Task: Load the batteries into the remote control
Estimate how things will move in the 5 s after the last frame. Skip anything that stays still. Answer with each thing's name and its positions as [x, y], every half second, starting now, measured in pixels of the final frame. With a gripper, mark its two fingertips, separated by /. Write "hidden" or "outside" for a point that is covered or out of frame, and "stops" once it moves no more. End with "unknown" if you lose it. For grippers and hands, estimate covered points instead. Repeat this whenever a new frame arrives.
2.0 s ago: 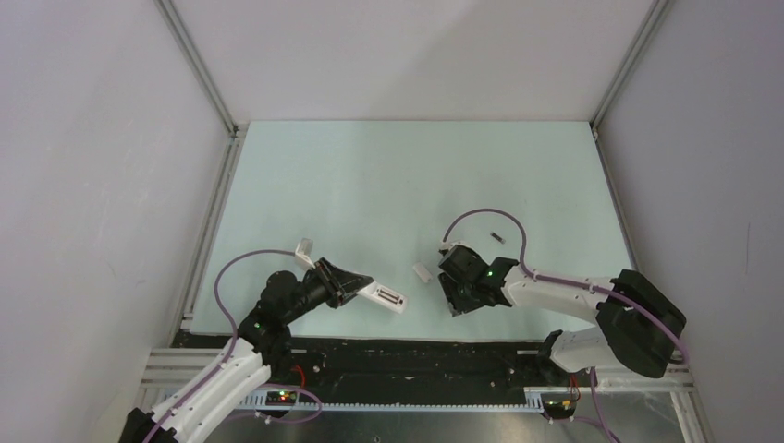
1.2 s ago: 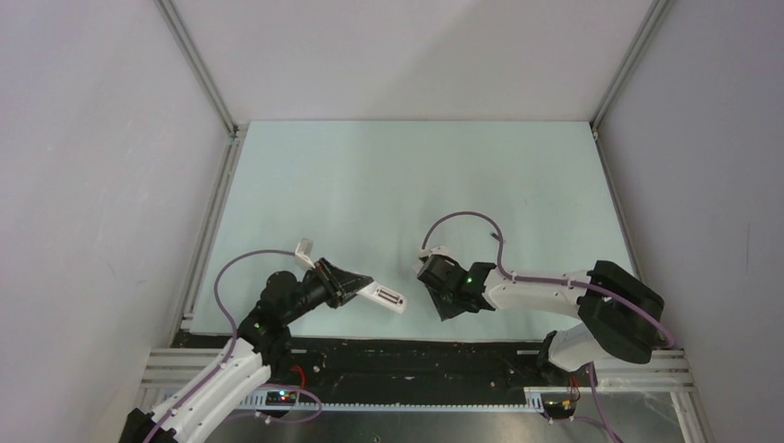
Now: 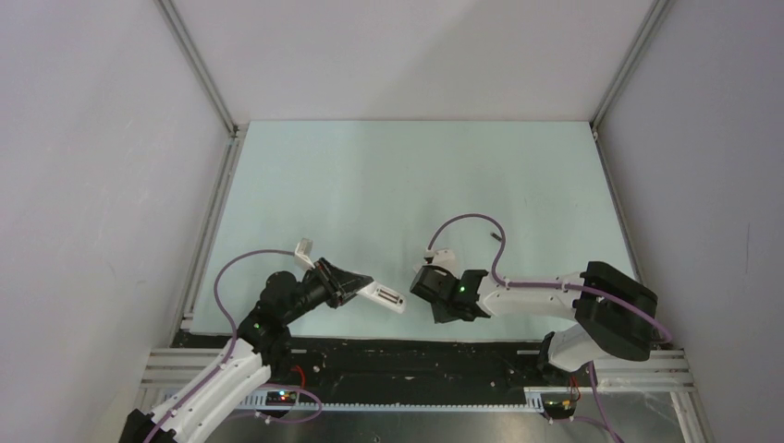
white remote control: [381, 295] [381, 295] [380, 284] [381, 275] [382, 277] [379, 279] [383, 280] stops
small black battery: hidden hidden [434, 297] [436, 306] [425, 320] [429, 299] [427, 282] [410, 286] [390, 281] stops
robot's left gripper: [369, 281]/[371, 278] [369, 281]/[371, 278] [367, 268]/[369, 265] [370, 260]/[373, 258] [372, 262]/[374, 262] stops
robot's right gripper: [439, 314]/[446, 313] [444, 314]/[444, 314] [434, 299]/[434, 299] [438, 312]/[438, 312] [427, 322]/[427, 322] [431, 305]/[431, 305] [434, 281]/[434, 281] [419, 289]/[419, 289] [400, 286]/[400, 286] [401, 288]/[401, 288] [400, 293]/[400, 293]

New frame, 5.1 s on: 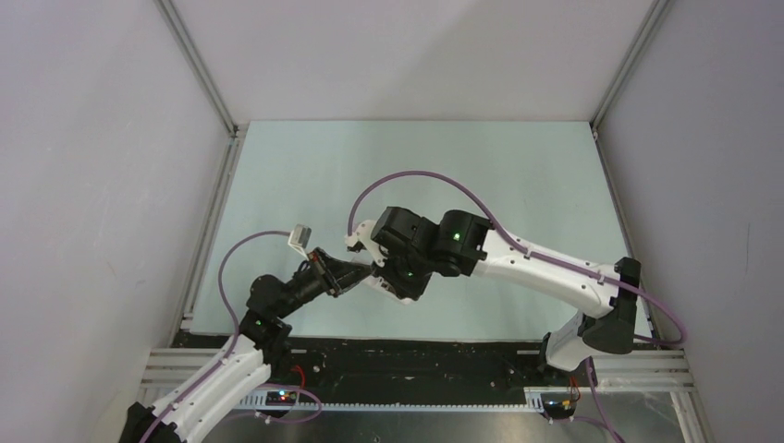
robot's right gripper: [400, 293]/[400, 293] [399, 292]/[399, 292] [399, 294]/[399, 294] [398, 294]/[398, 294] [396, 293]/[396, 293] [394, 292]/[394, 292] [392, 289]/[392, 289] [391, 284]/[392, 282] [390, 283]/[391, 280] [394, 279]/[395, 278] [400, 283]/[401, 282]

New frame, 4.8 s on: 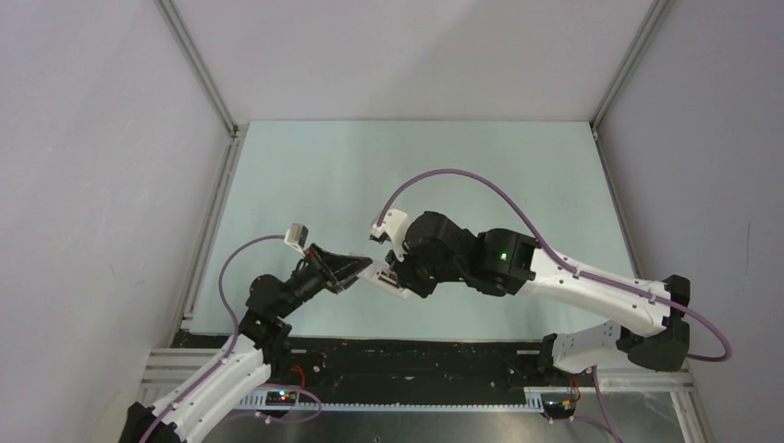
robot's right gripper: [399, 281]/[400, 279] [397, 284]/[398, 283] [400, 291]/[401, 289] [396, 291]/[398, 287] [392, 291]/[396, 284] [384, 295]/[393, 280] [387, 272]/[402, 255] [419, 267]/[444, 259] [409, 271]/[430, 269] [406, 260]/[426, 258] [396, 263]/[411, 264]

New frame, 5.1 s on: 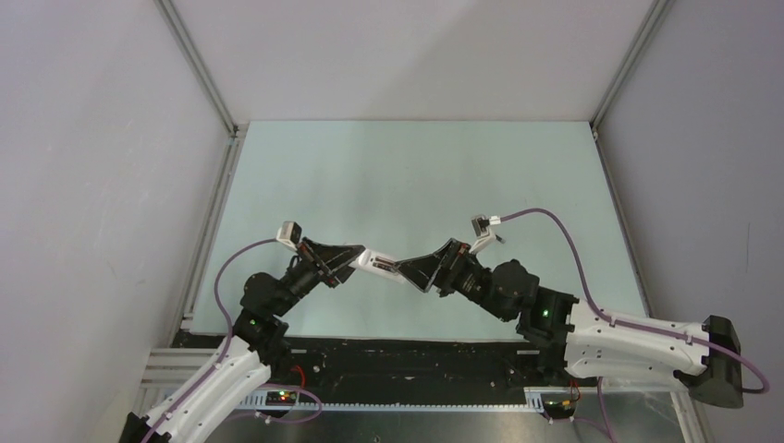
robot's right gripper: [395, 263]/[410, 264] [393, 268]/[404, 268] [393, 267]/[400, 267] [392, 267]/[398, 267] [391, 267]/[398, 268] [389, 267]/[396, 267] [388, 266]/[394, 267] [387, 267]/[392, 268] [386, 268]/[389, 269] [386, 267]/[388, 268] [386, 267]/[398, 270]

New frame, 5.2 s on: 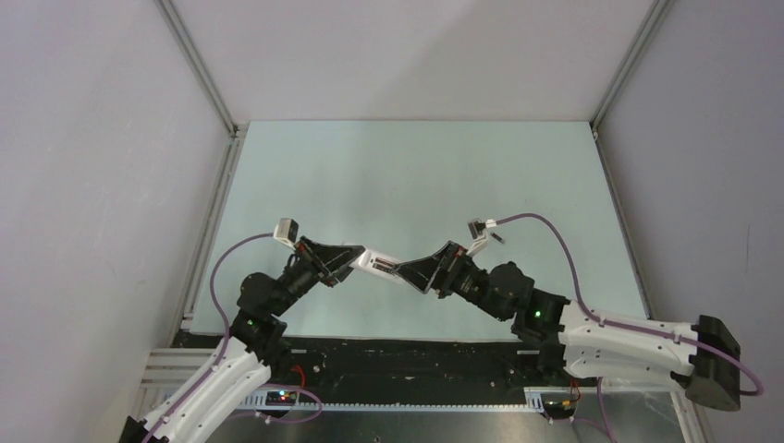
white remote control: [381, 266] [383, 274] [382, 284] stops
small black battery: [387, 266] [388, 274] [389, 285] [390, 288] [391, 290] [391, 290] [391, 290] [391, 290] [390, 283] [391, 293] [389, 294]
small black battery: [497, 237] [497, 237] hidden [497, 237] [497, 237] [498, 237] [482, 235] [450, 229] [412, 293] [403, 298] [405, 296]
robot's left gripper: [365, 249]/[363, 246] [368, 257]/[368, 255] [370, 267]/[371, 265] [372, 271]/[373, 269] [372, 272]/[373, 269] [372, 272]/[374, 270] [372, 272]/[373, 269] [371, 272]/[372, 269] [370, 264]/[371, 262] [376, 273]/[377, 272] [373, 269]/[375, 270]
robot's right gripper: [394, 265]/[408, 267] [439, 259]/[454, 265] [485, 236]/[502, 244] [490, 236]/[510, 234] [493, 235]/[507, 232] [496, 234]/[505, 233] [496, 237]/[497, 237] [452, 229]/[453, 229] [409, 290]/[409, 289] [403, 299]/[403, 299] [405, 298]/[405, 297]

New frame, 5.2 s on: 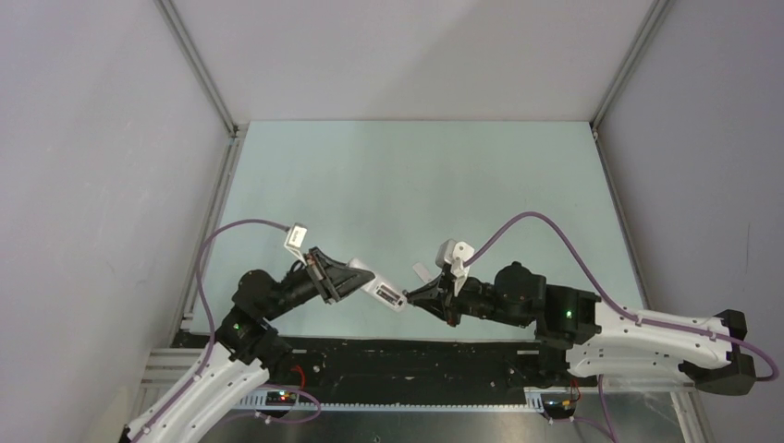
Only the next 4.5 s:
small black battery: [407, 295] [428, 278] [461, 281] [476, 282] [475, 280] [475, 279] [475, 279] [475, 279] hidden hidden
robot's right gripper: [409, 296]/[409, 295] [430, 279]/[430, 278] [476, 261]/[477, 261] [473, 278]/[483, 283] [467, 266]/[484, 274] [469, 258]/[485, 250] [480, 285]/[483, 267] [480, 281]/[480, 265] [475, 281]/[475, 271] [472, 283]/[472, 280]

